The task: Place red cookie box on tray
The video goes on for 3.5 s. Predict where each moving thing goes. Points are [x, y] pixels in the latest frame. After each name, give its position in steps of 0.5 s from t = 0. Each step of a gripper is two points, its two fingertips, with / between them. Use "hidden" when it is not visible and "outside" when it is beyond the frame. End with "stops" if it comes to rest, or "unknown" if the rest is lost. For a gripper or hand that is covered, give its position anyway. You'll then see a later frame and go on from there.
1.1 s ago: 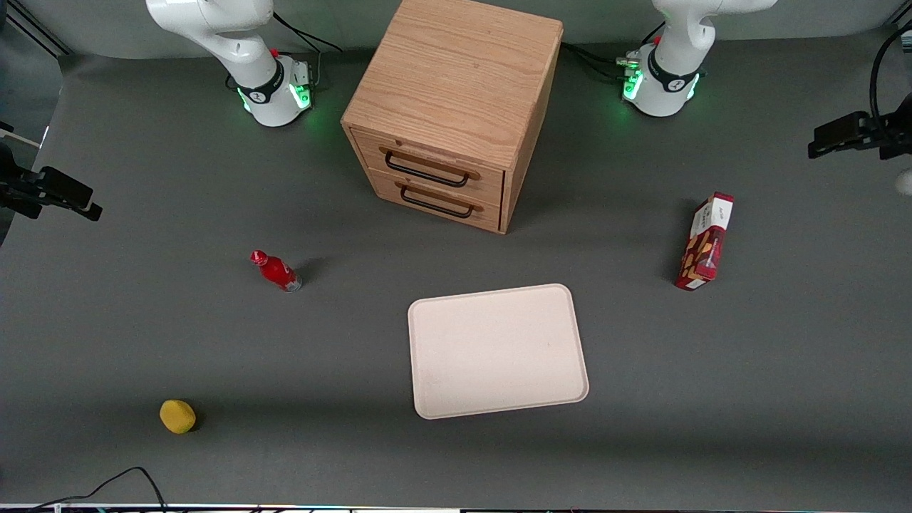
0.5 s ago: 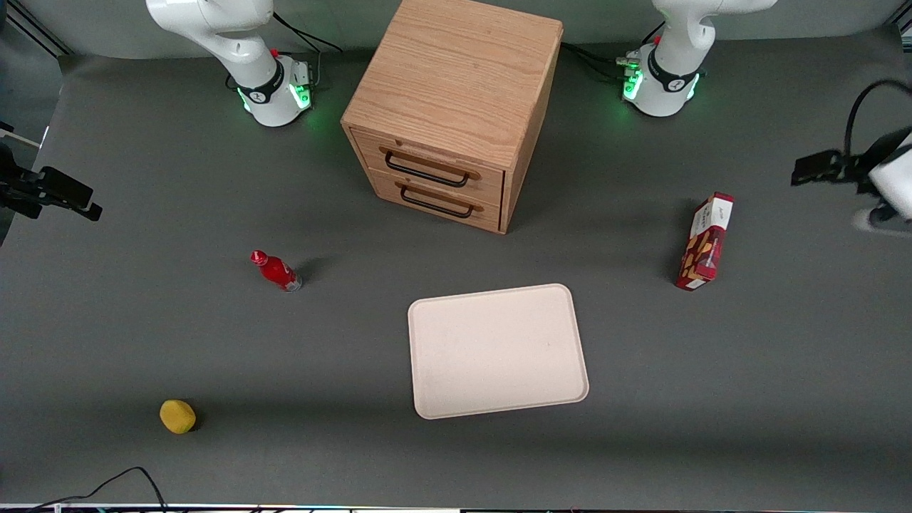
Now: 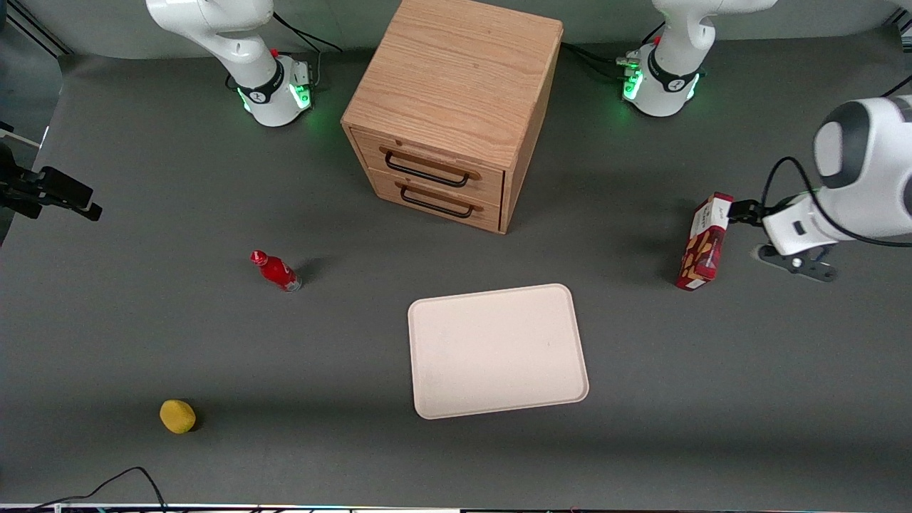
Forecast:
red cookie box: [705, 242] [706, 243] [711, 246] [712, 260] [614, 308] [571, 334] stops
gripper: [732, 219]/[776, 233] [701, 229]/[731, 240] [708, 246]/[716, 249] [721, 255]/[727, 256] [609, 296]/[615, 296] [563, 341]/[576, 339] [589, 321]/[634, 313] [758, 189]/[821, 189]

